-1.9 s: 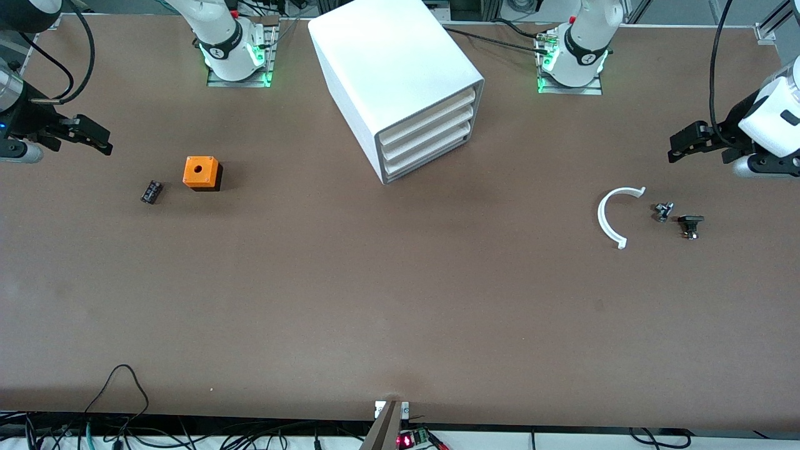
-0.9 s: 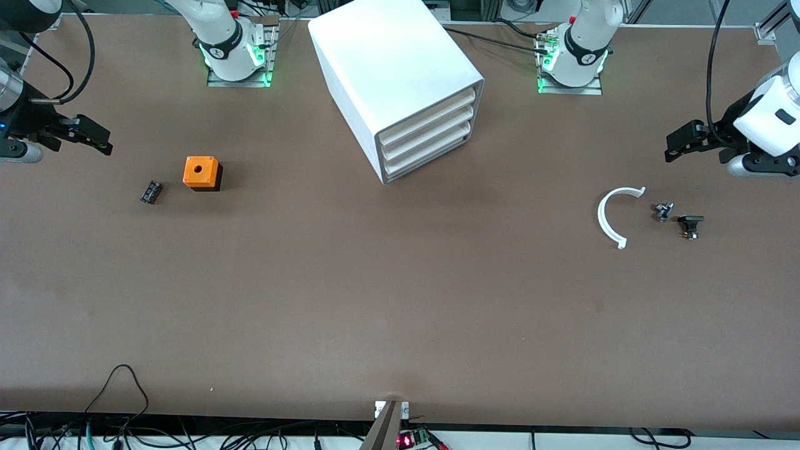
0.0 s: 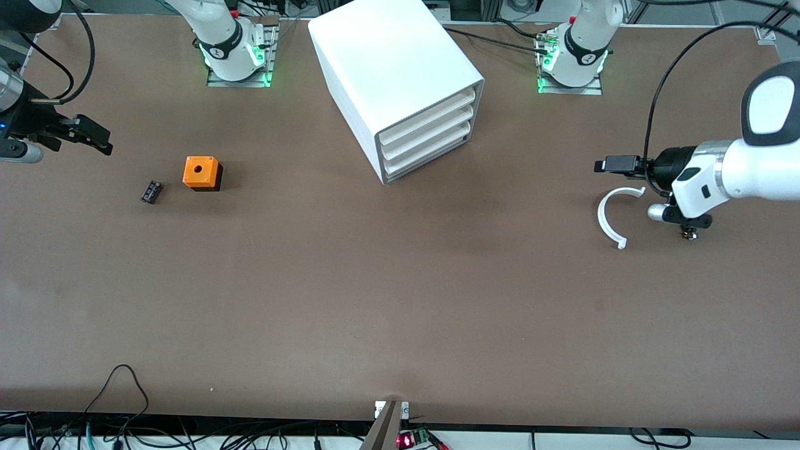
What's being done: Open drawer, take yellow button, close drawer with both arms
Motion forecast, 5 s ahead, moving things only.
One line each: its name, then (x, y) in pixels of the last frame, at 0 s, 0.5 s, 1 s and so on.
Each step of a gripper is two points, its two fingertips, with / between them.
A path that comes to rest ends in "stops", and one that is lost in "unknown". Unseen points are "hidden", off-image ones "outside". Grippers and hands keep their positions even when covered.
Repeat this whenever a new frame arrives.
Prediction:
white top drawer: (408, 77) (408, 77) (408, 77) (408, 77) (416, 91) (433, 116) (449, 141) stops
robot's left gripper: (597, 167)/(628, 174) (518, 153)/(534, 158) (443, 118)/(461, 125) (432, 104)/(450, 110) (434, 109)/(439, 111) (487, 164)/(490, 165) (523, 205)/(539, 216) (559, 217)/(584, 234) (634, 207)/(675, 229) (669, 170)/(716, 181) (670, 159)/(722, 164)
robot's right gripper: (60, 147)/(108, 151) (61, 147)/(108, 151) (61, 147)/(108, 151) (61, 147)/(108, 151) (68, 149)/(115, 152) (116, 176)/(160, 174) (159, 204)/(202, 198) (241, 216)/(280, 203) (321, 205)/(356, 180) (378, 208)/(407, 174) (433, 196)/(445, 160)

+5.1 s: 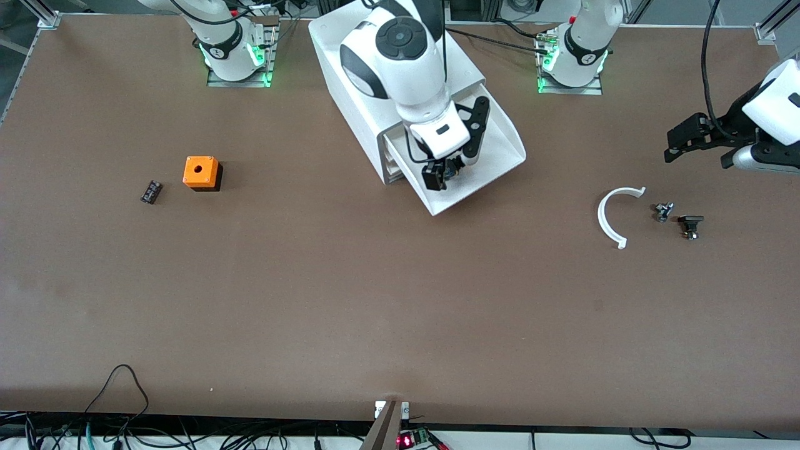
yellow button with black body: (454, 165) (454, 165) (454, 165) (454, 165) (454, 165) (458, 163) (459, 160) (415, 197) (315, 240) hidden (215, 252)
robot's left gripper: (668, 158)/(720, 164) (672, 159)/(724, 164) (673, 161)/(724, 165) (673, 161)/(725, 165) (673, 161)/(725, 165) (673, 161)/(725, 165) (670, 162)/(722, 166) (662, 163)/(713, 168) (636, 166)/(685, 171) (529, 218)/(567, 213) (474, 199)/(507, 189)
robot's right gripper: (441, 188)/(451, 153) (441, 186)/(441, 151) (439, 190)/(432, 156) (441, 194)/(434, 161) (446, 190)/(438, 158) (448, 179)/(444, 164) (449, 174)/(448, 159) (400, 203)/(410, 187) (299, 240)/(315, 231) (231, 232)/(248, 228) (202, 242)/(218, 238)

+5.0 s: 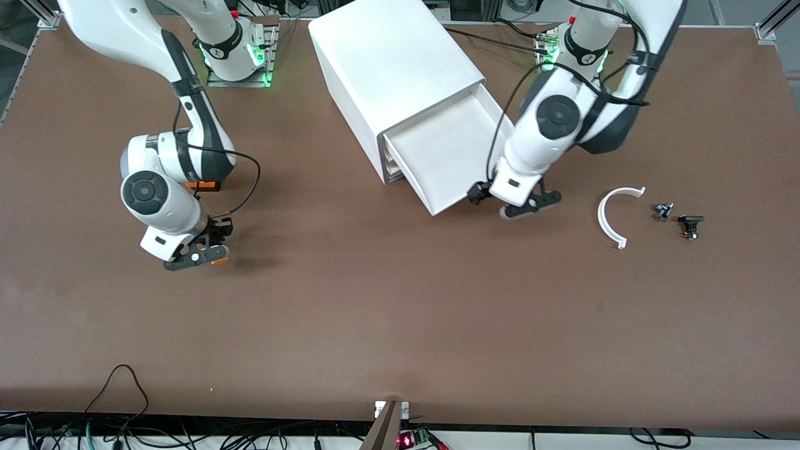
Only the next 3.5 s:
white top drawer: (452, 146) (423, 100) (408, 78) stops
yellow button with black body: (216, 252) (190, 250) stops
robot's left gripper: (477, 202)/(510, 191) (442, 154)/(476, 148) (431, 138)/(465, 135) (494, 198)/(528, 187) (584, 191)/(626, 184) (652, 154)/(701, 150) (646, 157)/(694, 154) (644, 159)/(692, 156)
robot's right gripper: (204, 241)/(220, 238) (177, 242)/(192, 238) (174, 242)/(188, 235) (162, 246)/(194, 233) (157, 238)/(194, 231) (154, 207)/(196, 204) (94, 197)/(147, 196) (43, 191)/(95, 198)

